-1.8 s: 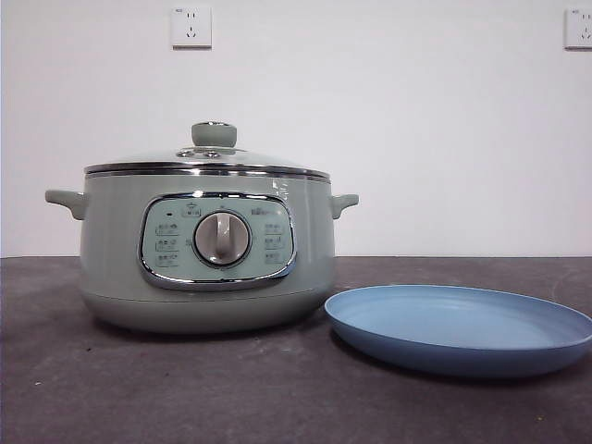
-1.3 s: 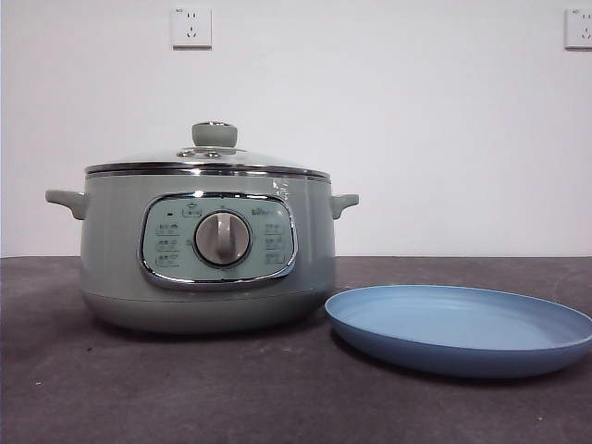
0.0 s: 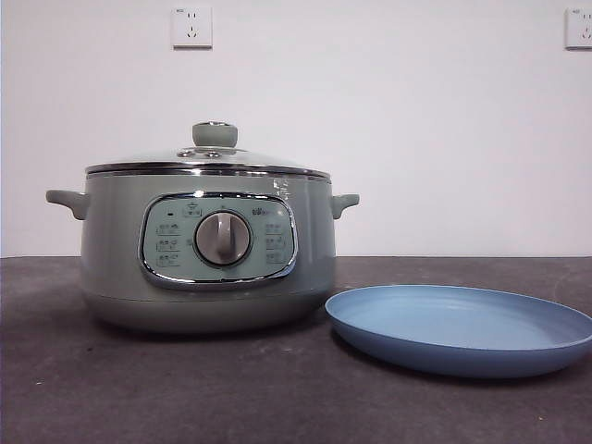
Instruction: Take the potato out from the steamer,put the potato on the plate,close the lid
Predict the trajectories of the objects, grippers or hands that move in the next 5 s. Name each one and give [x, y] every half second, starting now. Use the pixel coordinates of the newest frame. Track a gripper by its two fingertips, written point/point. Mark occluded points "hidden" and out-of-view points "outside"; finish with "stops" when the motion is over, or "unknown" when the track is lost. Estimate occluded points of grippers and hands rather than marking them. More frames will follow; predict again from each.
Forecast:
glass lid with knob: [208, 157] [208, 157] [208, 157] [208, 157] [208, 157] [207, 155] [154, 57] [79, 0] hidden hidden hidden
left gripper: outside [87, 12]/[127, 0] [169, 85]/[220, 57] [192, 135]/[247, 118] [195, 146]/[243, 135] [199, 141]/[235, 135] [162, 47]/[200, 35] outside outside outside outside
right gripper: outside outside outside outside outside outside [411, 0]/[465, 28] [260, 25]/[320, 84] [182, 146]/[248, 170] [165, 222]/[230, 230] [181, 208]/[228, 214]

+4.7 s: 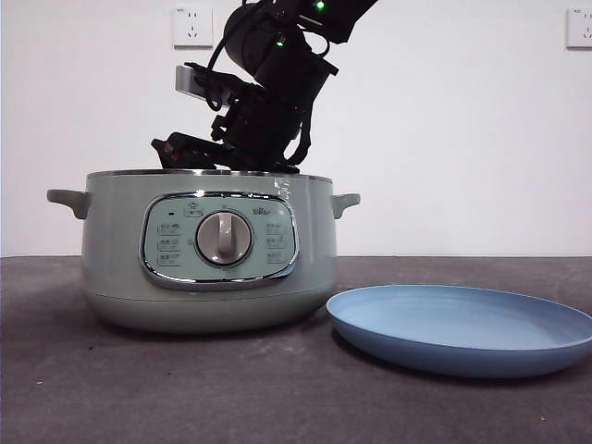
glass lid with knob: hidden hidden hidden hidden hidden hidden [101, 10] [157, 69] [202, 140] [211, 155] [210, 156]
orange-brown potato: hidden hidden [380, 19] [475, 151] [464, 245] [459, 301] [460, 305] stops
left gripper: outside outside outside outside outside outside outside outside [190, 118]/[229, 112] [201, 140]/[238, 133] [200, 142]/[237, 135]
right gripper: [166, 239]/[231, 246] [193, 186]/[230, 190] [360, 6]/[395, 5] [437, 139]/[503, 134] [427, 230]/[489, 228] [421, 284]/[482, 286] [413, 263]/[483, 278] [417, 147]/[496, 183] [447, 21]/[524, 64] [458, 0]/[535, 43] [459, 0]/[536, 46]

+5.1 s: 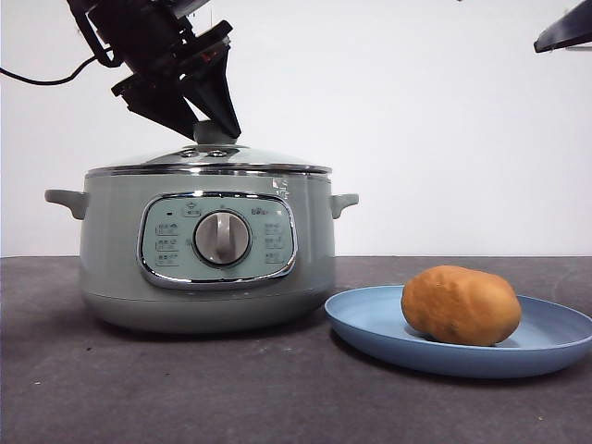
left gripper: [200, 142]/[237, 135] [194, 145]/[235, 137] [160, 70]/[219, 45] outside outside outside outside outside outside outside outside
right gripper: [460, 0]/[536, 47] [460, 0]/[536, 47] [460, 5]/[539, 57] [494, 46]/[545, 110] [521, 81]/[588, 145] stops

